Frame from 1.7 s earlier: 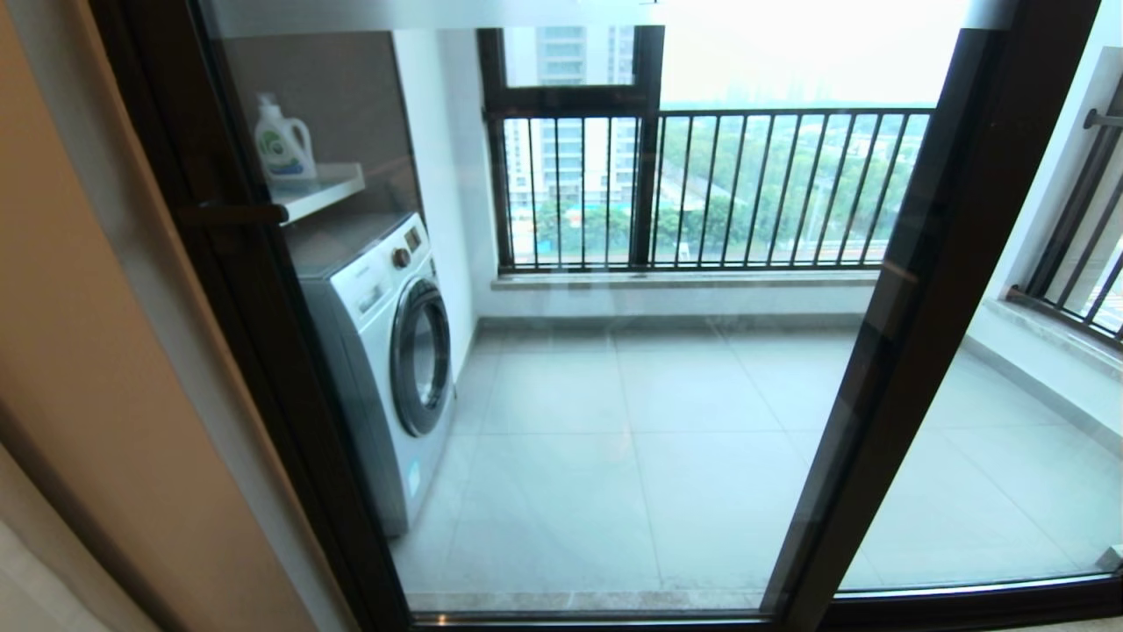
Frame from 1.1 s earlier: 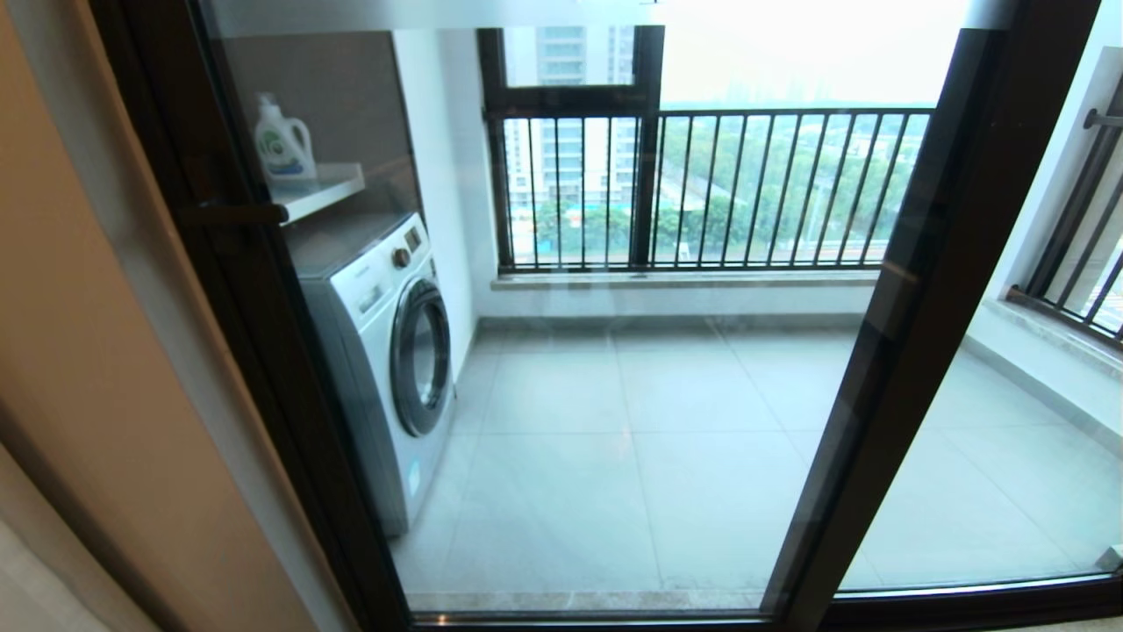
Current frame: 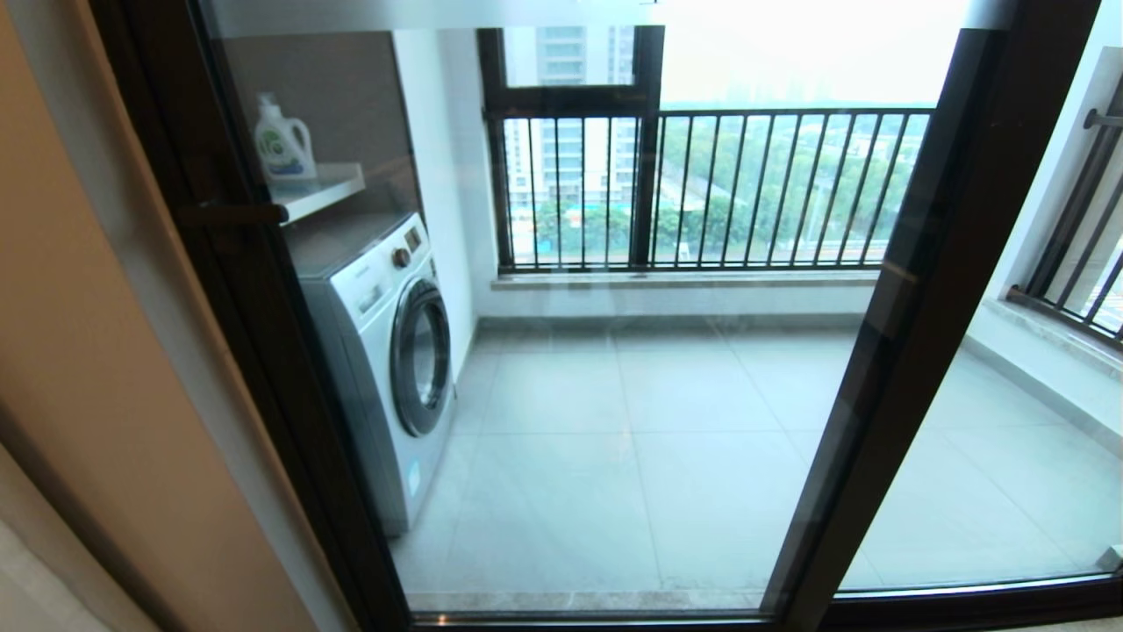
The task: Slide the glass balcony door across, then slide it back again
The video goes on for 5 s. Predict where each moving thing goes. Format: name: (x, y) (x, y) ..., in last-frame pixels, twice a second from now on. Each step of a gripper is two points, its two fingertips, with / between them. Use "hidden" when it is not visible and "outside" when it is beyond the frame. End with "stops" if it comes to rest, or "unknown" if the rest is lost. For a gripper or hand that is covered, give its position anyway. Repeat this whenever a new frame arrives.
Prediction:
left gripper: outside outside (42, 316)/(44, 328) (102, 274)/(104, 285) (202, 203)/(205, 214) (244, 184)/(247, 195) (256, 192)/(260, 203) (263, 202)/(267, 213) (267, 218)/(271, 228) (265, 243)/(269, 253) (256, 254)/(259, 265)

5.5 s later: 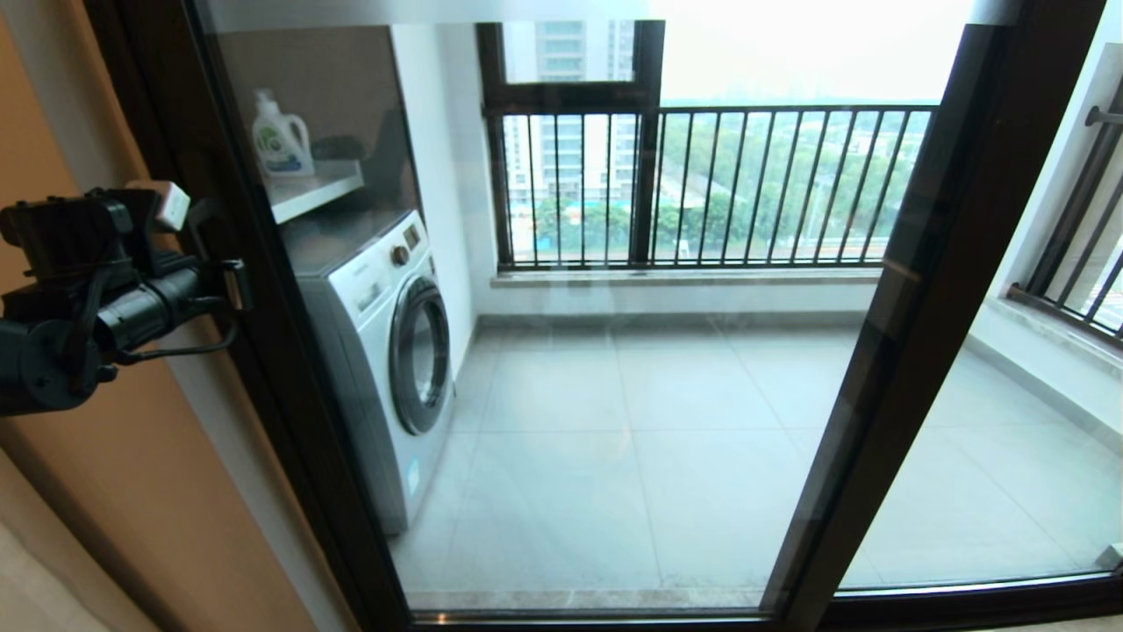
dark-framed sliding glass door: (595, 274) (595, 274) (595, 274) (595, 274) (595, 274) (595, 274) (598, 274) (606, 274) (616, 274) (660, 276) (702, 279)
left gripper: (246, 267)/(249, 277) (241, 241)/(245, 251) (221, 221)/(225, 231) (177, 211)/(181, 221) (182, 222)/(185, 232) (199, 238)/(202, 248) (207, 239)/(211, 249) (213, 237)/(217, 248) (228, 237)/(232, 248) (287, 232)/(290, 243) (344, 226)/(348, 237)

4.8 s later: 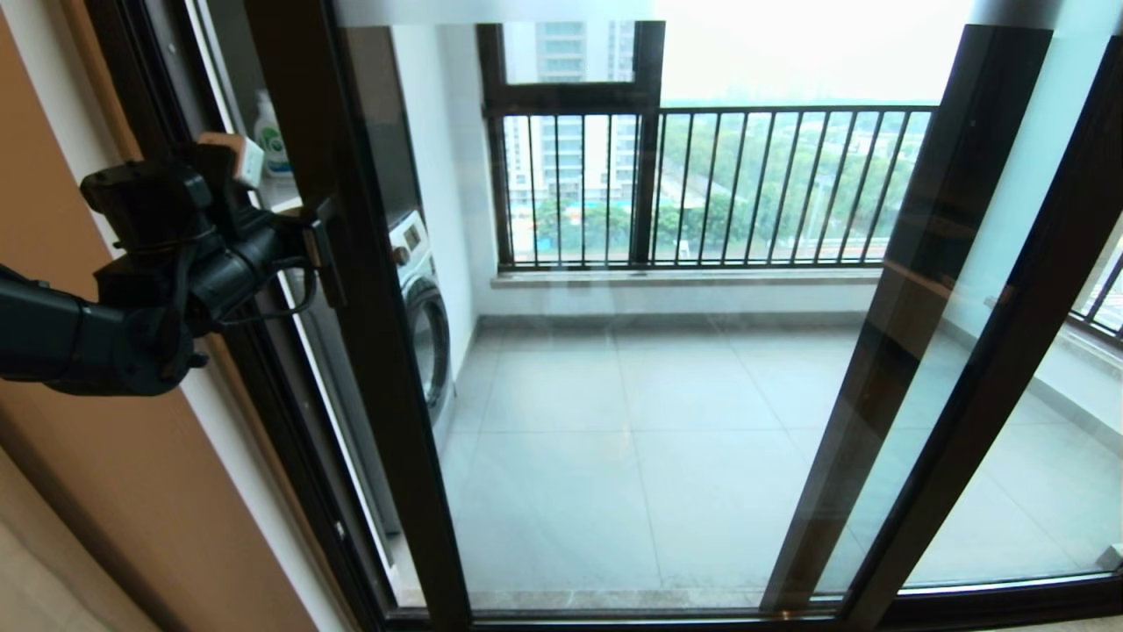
dark-framed sliding glass door: (690, 277) (721, 281) (749, 284) (778, 288) (804, 290) (825, 293) stops
left gripper: (326, 226)/(330, 237) (371, 226)/(374, 237) (411, 229)/(414, 239) (461, 231)/(463, 242) (514, 233)/(516, 243) (549, 232)/(551, 242) (502, 251)/(503, 263) (295, 248)/(297, 261) (7, 242)/(9, 253) outside outside

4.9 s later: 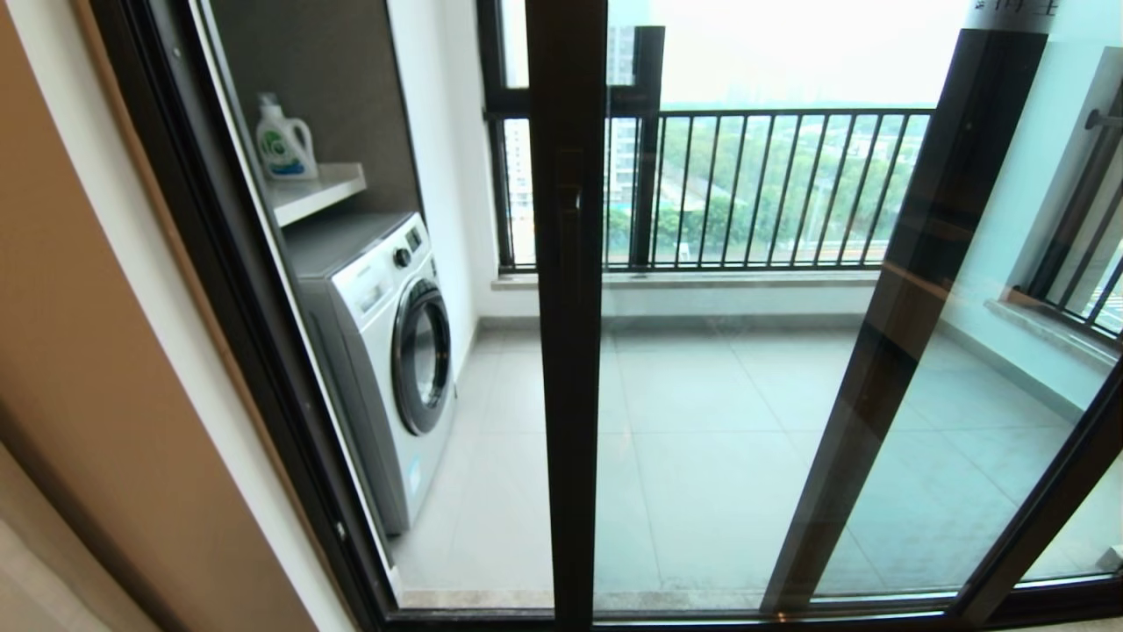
right gripper: outside outside outside outside outside (1030, 342)/(1033, 334) (878, 308)/(881, 300) (729, 275)/(732, 266) (663, 255)/(667, 246) (589, 194)/(593, 184) (546, 202)/(551, 193)

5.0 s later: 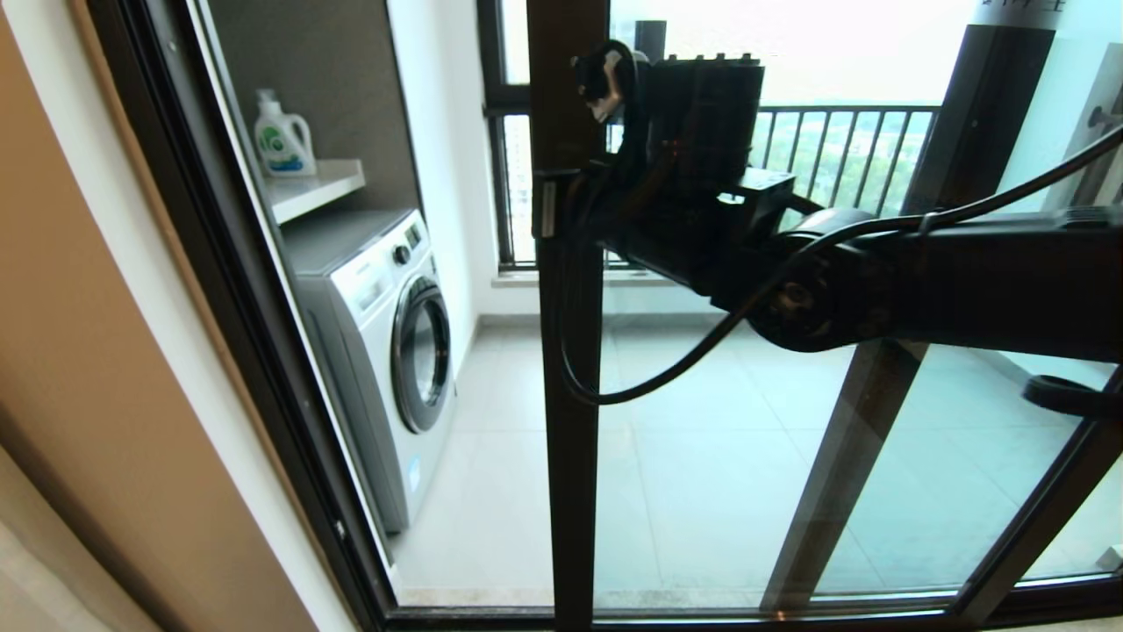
dark-framed sliding glass door: (832, 295) (832, 295) (833, 295) (837, 296) (852, 301) (875, 308) (900, 315) (925, 322) (940, 327) (946, 328) (959, 334)
right gripper: (546, 202)/(551, 193) (544, 243)/(551, 236) (549, 243)/(556, 236) (557, 240)/(564, 233) (582, 235)/(589, 228) (617, 228)/(624, 221) (655, 220)/(662, 213) (693, 212)/(700, 205) (727, 213)/(734, 206) (748, 214)/(755, 207) (777, 208)/(784, 201)

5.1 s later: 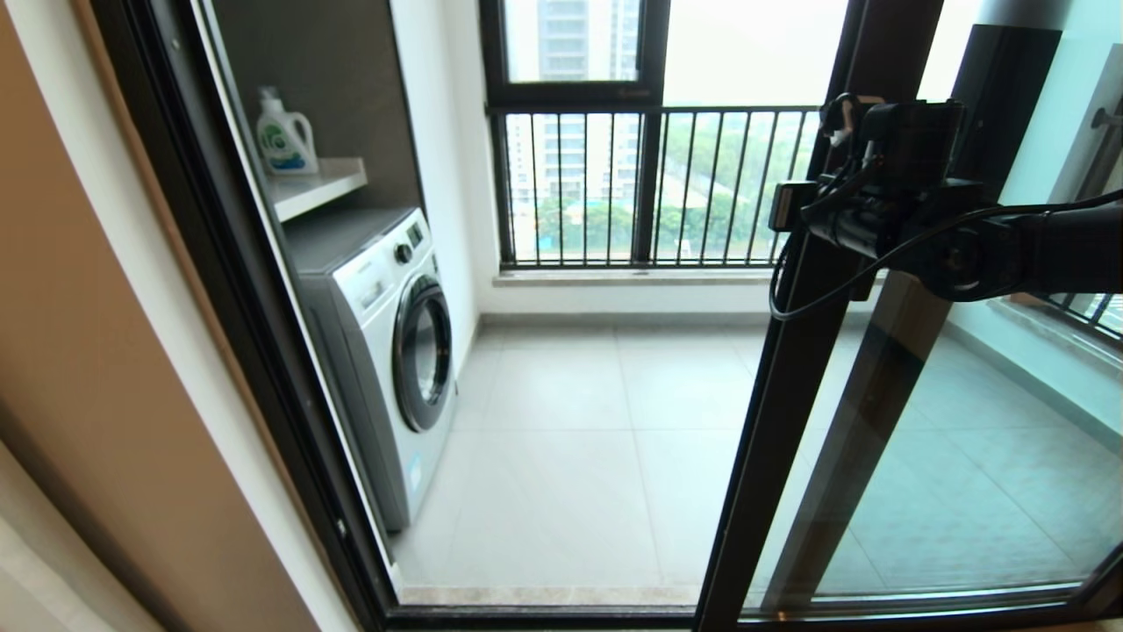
dark-framed sliding glass door: (963, 335) (977, 341) (991, 346) (1001, 349) (1005, 351) (1012, 356) stops
right gripper: (786, 205)/(793, 198) (815, 205)/(822, 198) (844, 205)/(851, 198) (870, 206)/(877, 199) (887, 207)/(894, 200) (917, 207)/(924, 200) (939, 199)/(946, 192) (946, 184)/(953, 176) (995, 183)/(1000, 174) outside outside

